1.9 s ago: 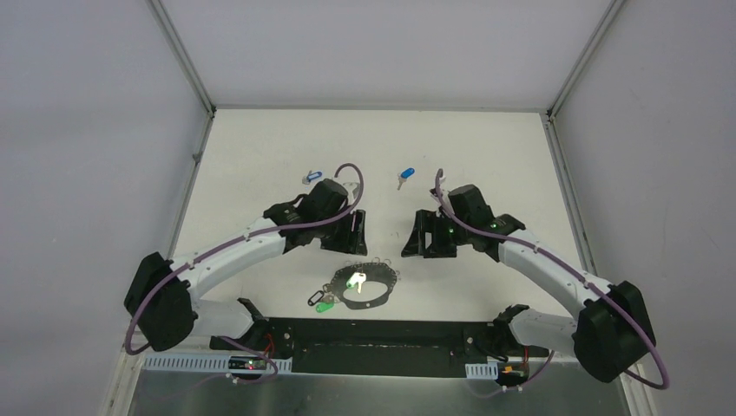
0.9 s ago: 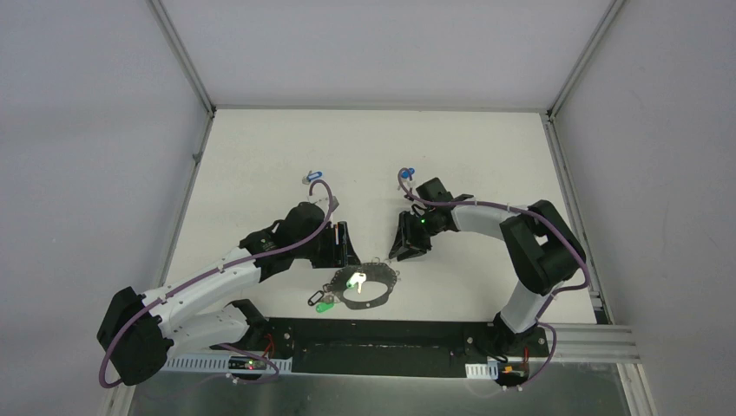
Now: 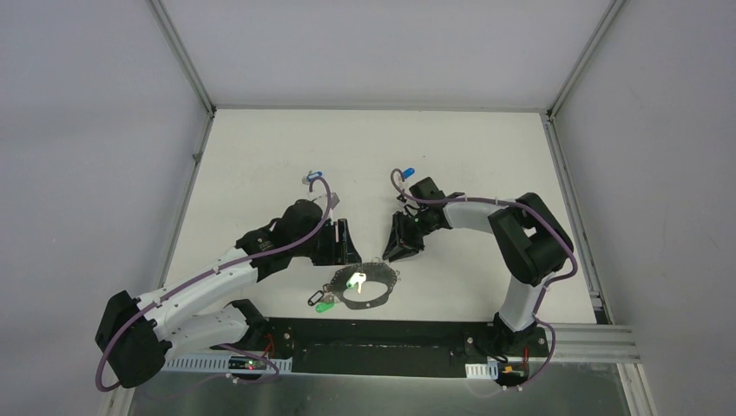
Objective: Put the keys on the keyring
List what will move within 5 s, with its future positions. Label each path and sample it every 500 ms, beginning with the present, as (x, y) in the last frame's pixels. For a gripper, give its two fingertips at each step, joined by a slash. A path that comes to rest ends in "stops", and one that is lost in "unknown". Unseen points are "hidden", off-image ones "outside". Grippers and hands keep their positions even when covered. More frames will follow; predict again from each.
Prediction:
large metal keyring with tagged keys: (361, 286) (361, 286) (361, 286) (361, 286) (361, 286) (361, 286) (361, 286) (368, 277) (372, 281) stops
robot's left gripper: (344, 260)/(359, 260) (345, 255)/(359, 260) (354, 242)/(365, 251) (353, 242)/(364, 251) (353, 240)/(364, 250) (351, 240)/(362, 250) (350, 240)/(361, 249) (351, 243)/(361, 254) (366, 243)/(370, 257) (375, 254)/(377, 267) (380, 257)/(381, 266)
robot's right gripper: (384, 257)/(388, 259) (400, 255)/(411, 253) (401, 270)/(407, 257) (396, 283)/(398, 271) (402, 282)/(403, 277) (398, 283)/(398, 279) (398, 279)/(398, 279) (398, 261)/(398, 261) (391, 260)/(391, 260) (386, 258)/(386, 258) (383, 256)/(383, 256)

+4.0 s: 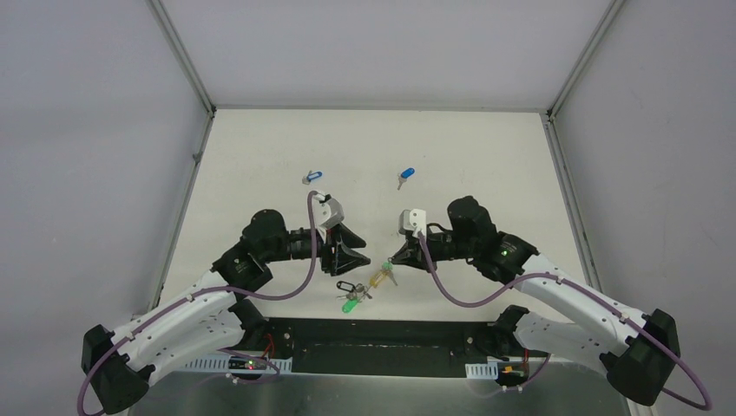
robot's left gripper: (366, 243)/(370, 257) (376, 254)/(377, 267) (380, 257)/(381, 266) (380, 250)/(382, 262) (384, 256)/(384, 257) (382, 256)/(382, 256) (379, 260)/(379, 260) (378, 260)/(378, 260) (374, 249)/(376, 267) (384, 247)/(386, 265) (393, 264)/(393, 269)

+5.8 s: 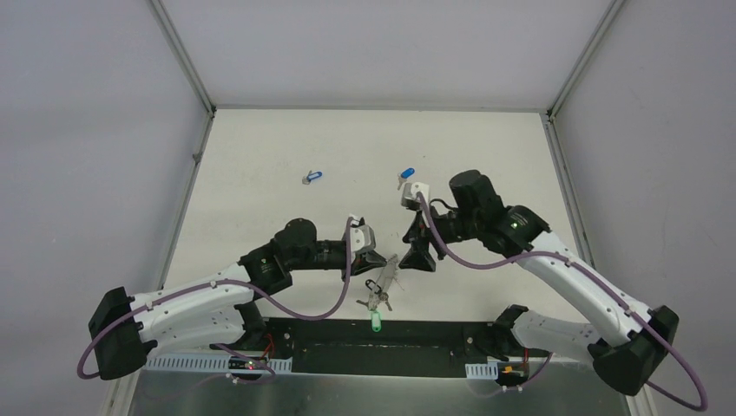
large metal keyring with tagged keys: (383, 284) (384, 280) (386, 279) (387, 279) (388, 281) (390, 286) (392, 292) (393, 295) (394, 295) (392, 295) (388, 292)
robot's left gripper: (387, 261)/(387, 261) (384, 254)/(384, 254) (387, 255)/(387, 255) (388, 256)/(388, 256) (387, 257)/(387, 257) (384, 243)/(387, 260) (388, 255)/(390, 269) (394, 259)/(395, 272) (397, 269)/(397, 272) (395, 269)/(395, 269) (387, 271)/(387, 271)
robot's right gripper: (399, 263)/(403, 242) (400, 252)/(403, 230) (396, 253)/(394, 239) (393, 260)/(390, 248) (388, 257)/(388, 257) (393, 258)/(393, 258) (399, 270)/(399, 270) (398, 271)/(398, 271) (397, 271)/(397, 271) (394, 276)/(395, 257) (394, 256)/(404, 223)

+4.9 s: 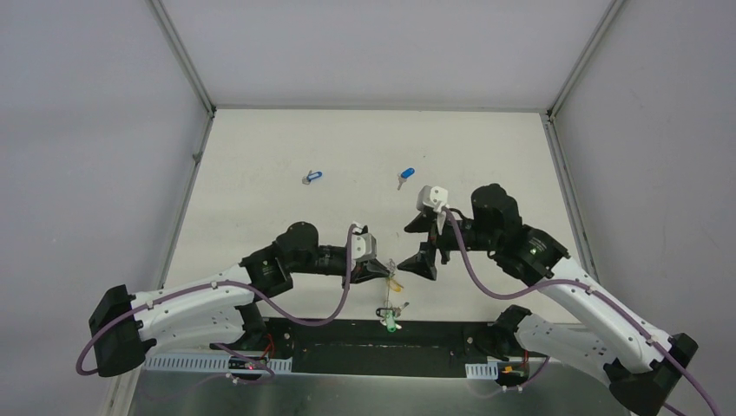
large metal keyring with tagged keys: (390, 293) (383, 291) (377, 289) (376, 290) (378, 293) (378, 293) (377, 294) (376, 294) (375, 290) (376, 284) (377, 282)
key with solid blue tag: (406, 177) (406, 177) (406, 177) (406, 177) (406, 177) (406, 177) (406, 179) (407, 183) (425, 195) (430, 227) (416, 248)
robot's left gripper: (389, 272)/(389, 272) (382, 271)/(382, 271) (375, 266)/(375, 266) (374, 269)/(374, 269) (377, 271)/(377, 271) (377, 272)/(377, 272) (376, 272)/(376, 272) (374, 273)/(374, 273) (375, 263)/(375, 263) (377, 254)/(377, 254) (375, 255)/(375, 255)
robot's right gripper: (397, 264)/(404, 231) (389, 234)/(402, 212) (388, 226)/(405, 212) (387, 200)/(415, 194) (390, 181)/(415, 173) (395, 174)/(407, 168) (401, 173)/(401, 173) (407, 177)/(407, 177) (427, 183)/(427, 183) (432, 221)/(432, 221) (416, 239)/(416, 239)

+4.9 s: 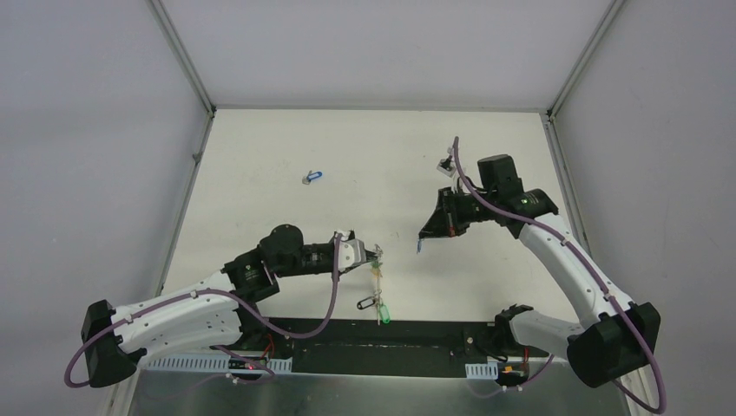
key with solid blue tag: (419, 244) (404, 264) (389, 268) (386, 270) stops
robot's right gripper: (420, 234)/(420, 234) (403, 255)/(403, 255) (389, 259)/(389, 259) (383, 259)/(383, 259) (383, 262)/(383, 262) (380, 264)/(380, 264) (384, 261)/(384, 261) (383, 257)/(383, 257) (379, 260)/(379, 260) stops

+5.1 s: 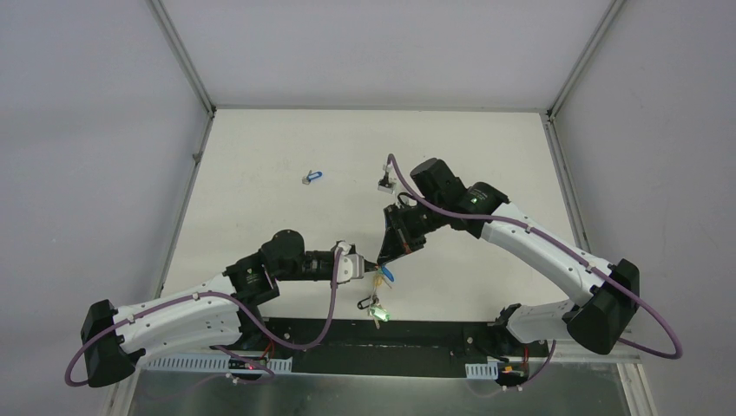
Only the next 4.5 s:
large metal keyring with tagged keys: (376, 288) (377, 283) (378, 278) (381, 266) (381, 255) (380, 243) (379, 248) (378, 247) (379, 251) (376, 255)
key with solid blue tag: (386, 275) (388, 263) (389, 252) (388, 245) (385, 236) (380, 224) (382, 228) (376, 232) (376, 232) (375, 241)
robot's left gripper: (377, 264)/(377, 264) (376, 262)/(376, 262) (376, 253)/(376, 253) (379, 239)/(379, 239) (379, 229)/(379, 229) (376, 219)/(376, 219) (375, 221)/(375, 221) (376, 223)/(376, 223) (376, 226)/(376, 226) (375, 233)/(375, 233)
robot's right gripper: (378, 262)/(378, 262) (377, 258)/(377, 258) (375, 247)/(375, 247) (371, 239)/(373, 238) (367, 233)/(376, 231) (376, 237)/(389, 232) (386, 219)/(399, 216) (374, 234)/(381, 231) (368, 247)/(373, 242) (382, 240)/(394, 220)

